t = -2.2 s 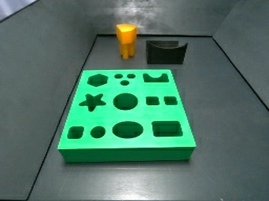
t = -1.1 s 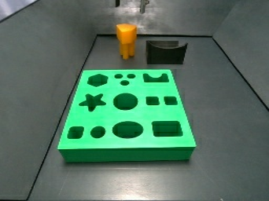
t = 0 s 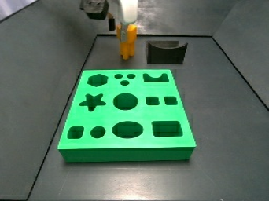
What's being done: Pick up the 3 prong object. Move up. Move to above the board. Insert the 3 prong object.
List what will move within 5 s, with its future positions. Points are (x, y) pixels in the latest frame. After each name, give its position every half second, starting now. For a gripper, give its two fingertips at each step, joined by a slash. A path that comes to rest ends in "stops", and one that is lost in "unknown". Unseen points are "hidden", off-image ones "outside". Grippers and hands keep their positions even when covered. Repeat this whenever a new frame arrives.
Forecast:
orange three-prong peg: (127, 40) (127, 40) (127, 40) (127, 39) (127, 39) (127, 38) (127, 33) (130, 22) (135, 9) hidden hidden
gripper: (125, 41)/(114, 32) (123, 44)/(117, 34) (129, 43)/(122, 32) (128, 44)/(122, 33) (126, 41)/(123, 36) (126, 40)/(123, 35) (126, 38)/(123, 34) (126, 24)/(123, 20) (133, 6)/(129, 3) outside outside

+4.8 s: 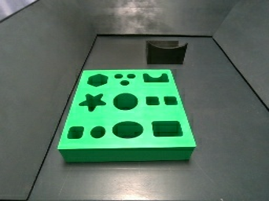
orange three-prong peg: hidden hidden hidden hidden hidden (129, 0) (125, 2) (131, 12) (133, 25) (132, 34) (130, 44)
gripper: outside outside outside outside outside outside outside (139, 13)/(124, 8) (136, 30)/(127, 22) (135, 41)/(126, 33) (133, 53)/(125, 44)

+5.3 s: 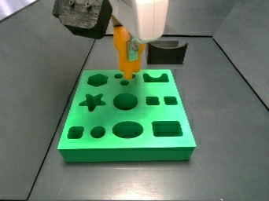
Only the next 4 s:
orange three-prong peg: (129, 50) (127, 54) (125, 57) (125, 57) (126, 57) (126, 57) (126, 57) (126, 65) (127, 75)
gripper: (131, 56)/(123, 47) (128, 60)/(121, 51) (127, 62)/(120, 54) (127, 63)/(120, 54) (127, 63)/(120, 54) (129, 63)/(122, 54) (129, 63)/(121, 54) (128, 72)/(120, 64) (129, 80)/(121, 72)

